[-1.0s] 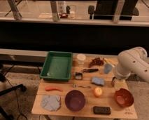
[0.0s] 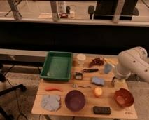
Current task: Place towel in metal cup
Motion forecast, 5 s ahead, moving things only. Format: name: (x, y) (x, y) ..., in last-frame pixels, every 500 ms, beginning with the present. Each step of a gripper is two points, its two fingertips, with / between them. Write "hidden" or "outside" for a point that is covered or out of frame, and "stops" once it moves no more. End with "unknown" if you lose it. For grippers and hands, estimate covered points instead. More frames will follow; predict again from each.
robot's right gripper: (116, 88)/(112, 71) (116, 88)/(112, 71) (116, 88)/(112, 71) (116, 88)/(112, 71) (116, 88)/(112, 71) (114, 91)/(109, 74) (111, 94)/(104, 77) (107, 97)/(99, 80) (101, 102)/(91, 84) (95, 104)/(85, 87) (89, 106)/(79, 89)

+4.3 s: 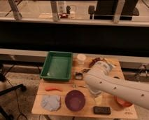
robot's right gripper: (99, 103)/(89, 85) (91, 106)/(82, 88) (86, 109)/(76, 92) (82, 112)/(72, 94) (77, 114)/(67, 97) (72, 116)/(63, 98) (69, 115)/(60, 98) (64, 115)/(56, 98) (61, 114)/(54, 98) (57, 113)/(50, 97) (57, 112)/(50, 97)

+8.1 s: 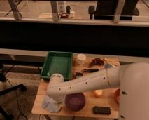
light blue-grey towel: (51, 104) (52, 106) (52, 106) (52, 106) (52, 107) (52, 108) (52, 109) (52, 109) (53, 109) (53, 107) (54, 103)
robot's right gripper: (61, 109)/(59, 101) (58, 113)/(55, 99) (62, 110)/(59, 99) (57, 114)/(52, 97) (54, 115)/(49, 99) (58, 116)/(53, 100) (60, 117)/(55, 101) (59, 114)/(55, 104) (58, 112)/(56, 106) (57, 109)/(57, 108) (59, 103)/(59, 102)

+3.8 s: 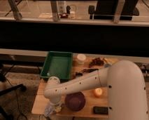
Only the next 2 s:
light blue-grey towel: (53, 109) (53, 109) (54, 105) (58, 98) (70, 93)
robot's right gripper: (58, 113)/(56, 105) (57, 109)/(57, 108) (58, 107)/(58, 106) (61, 98)/(61, 97) (76, 93)/(76, 92)

